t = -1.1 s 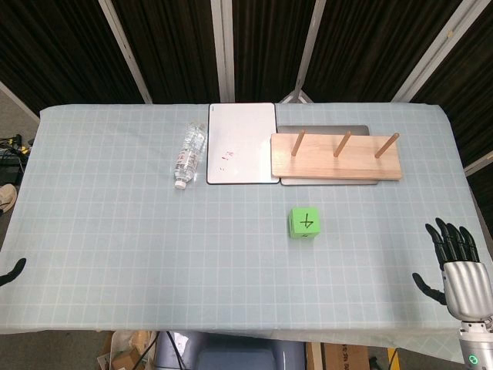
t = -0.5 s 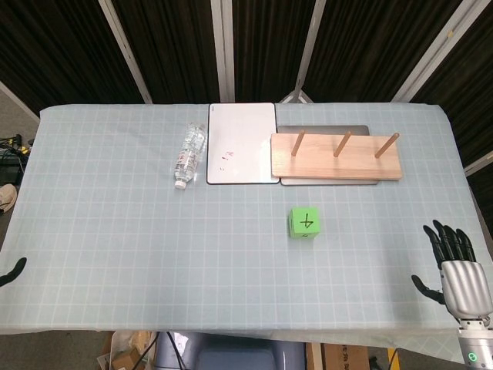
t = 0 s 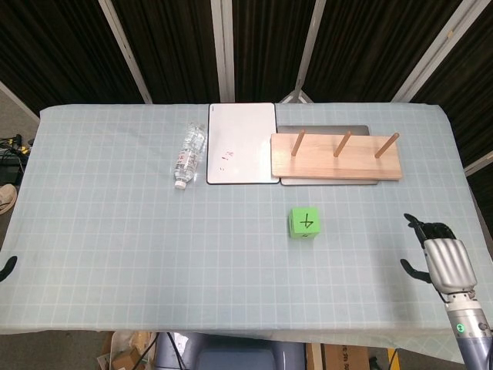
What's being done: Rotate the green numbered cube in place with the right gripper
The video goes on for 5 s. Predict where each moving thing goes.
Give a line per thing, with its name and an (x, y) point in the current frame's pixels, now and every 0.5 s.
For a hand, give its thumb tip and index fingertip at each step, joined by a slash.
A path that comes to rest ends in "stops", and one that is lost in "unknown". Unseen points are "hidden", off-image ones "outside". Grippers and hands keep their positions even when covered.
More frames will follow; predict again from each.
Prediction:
green numbered cube: (304, 222) (304, 222) (304, 222) (304, 222) (302, 221) (298, 221) (286, 227) (276, 230) (276, 233) (279, 239) (282, 242)
right robot hand: (402, 261)/(406, 215) (385, 225)/(373, 206) (354, 228)/(344, 211) (337, 227)/(329, 212) (327, 226)/(319, 211) (318, 224)/(310, 209) (299, 224)/(290, 210) (278, 227)/(269, 213) (273, 233)/(262, 220) (274, 241)/(263, 228) (274, 250)/(263, 238)

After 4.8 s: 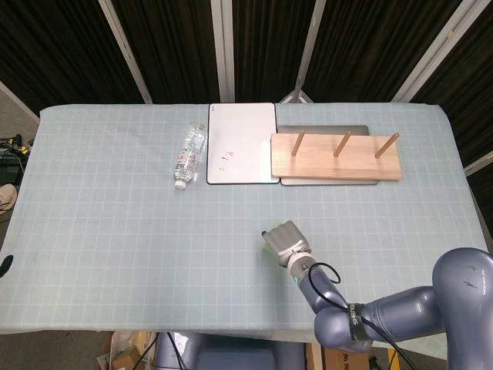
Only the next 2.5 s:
green numbered cube: (280, 242) (285, 242) (289, 243) (291, 245) stops
right robot hand: (275, 247)/(264, 234) (275, 253)/(265, 241) (282, 253)/(271, 241) (276, 256)/(262, 241) (293, 232)/(285, 205) (326, 193)/(326, 150)

